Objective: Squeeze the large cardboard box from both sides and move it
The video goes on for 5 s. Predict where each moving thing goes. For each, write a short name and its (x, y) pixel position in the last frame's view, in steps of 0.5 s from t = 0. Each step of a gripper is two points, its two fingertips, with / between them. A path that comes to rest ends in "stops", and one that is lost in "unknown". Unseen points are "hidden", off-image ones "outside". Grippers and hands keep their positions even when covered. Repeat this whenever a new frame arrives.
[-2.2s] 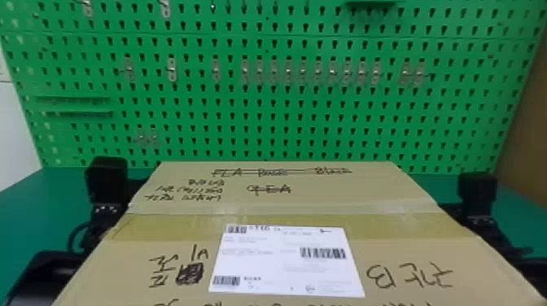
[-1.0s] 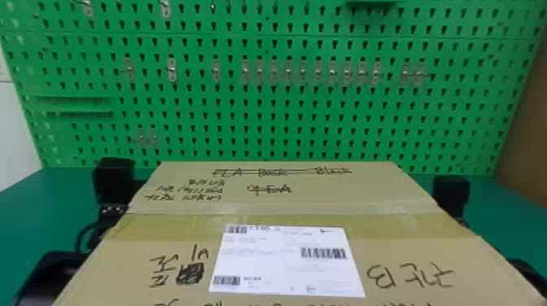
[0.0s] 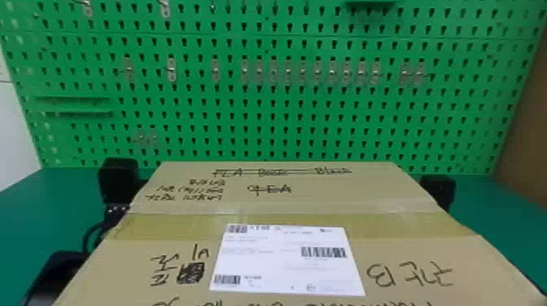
left gripper: (170, 169)/(170, 175) (170, 170)/(170, 176) (170, 171)/(170, 177) (171, 171)/(171, 177) (171, 172)/(171, 178) (171, 173)/(171, 179) (172, 171)/(172, 177) (175, 168)/(175, 174) (176, 161)/(176, 167) (175, 158)/(175, 164) (174, 157)/(174, 163)
right gripper: (382, 205)/(382, 211) (381, 205)/(381, 211) (380, 206)/(380, 212) (379, 206)/(379, 212) (379, 206)/(379, 212) (379, 206)/(379, 212) (377, 204)/(377, 210) (378, 201)/(378, 207) (378, 193)/(378, 199) stops

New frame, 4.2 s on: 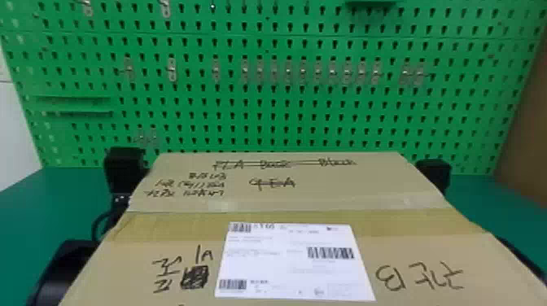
left gripper: (175, 158)/(175, 164) (174, 157)/(174, 163) (174, 157)/(174, 163) (174, 156)/(174, 162) (174, 151)/(174, 157) (173, 143)/(173, 149) (172, 146)/(172, 152) (172, 148)/(172, 154) (172, 149)/(172, 155) (173, 144)/(173, 150) (173, 134)/(174, 139)
right gripper: (378, 190)/(378, 196) (378, 190)/(378, 196) (378, 190)/(378, 196) (378, 190)/(378, 196) (377, 184)/(377, 190) (377, 176)/(377, 182) (375, 180)/(375, 186) (376, 182)/(376, 188) (375, 183)/(375, 189) (375, 177)/(375, 183) (375, 170)/(375, 176)

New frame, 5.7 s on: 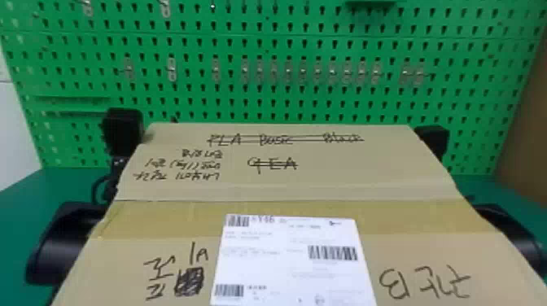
large cardboard box: (291, 223) (291, 225) (291, 227) (294, 233) (296, 240) (298, 245) (298, 247) (299, 248) (295, 249) stops
left gripper: (173, 118)/(175, 122) (173, 121)/(176, 125) (174, 124)/(177, 128) (178, 135)/(180, 140) (182, 147)/(183, 151) (185, 156)/(186, 161) (186, 159)/(186, 164) (184, 159)/(185, 164) (172, 154)/(175, 158) (161, 149)/(164, 153) (156, 148)/(158, 152)
right gripper: (375, 158)/(375, 164) (374, 162)/(374, 168) (373, 165)/(373, 171) (373, 174)/(373, 180) (373, 183)/(373, 189) (374, 191)/(374, 197) (375, 192)/(375, 198) (379, 193)/(379, 199) (395, 193)/(395, 199) (411, 193)/(411, 199) (428, 192)/(428, 198)

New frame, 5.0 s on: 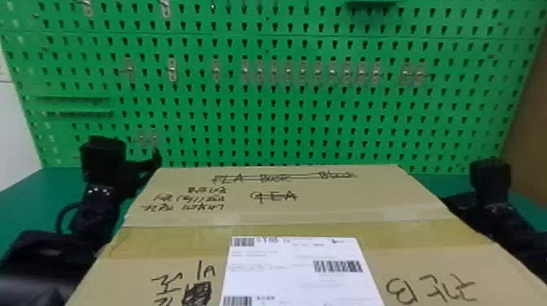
left gripper: (156, 148)/(158, 152) (152, 150)/(155, 154) (145, 150)/(148, 155) (142, 149)/(144, 153) (142, 149)/(144, 153) (142, 149)/(144, 153) (142, 149)/(144, 153) (142, 149)/(145, 153) (143, 149)/(146, 153) (144, 151)/(147, 155) (145, 154)/(147, 158)
right gripper: (428, 192)/(428, 198) (433, 196)/(433, 202) (439, 198)/(439, 204) stops

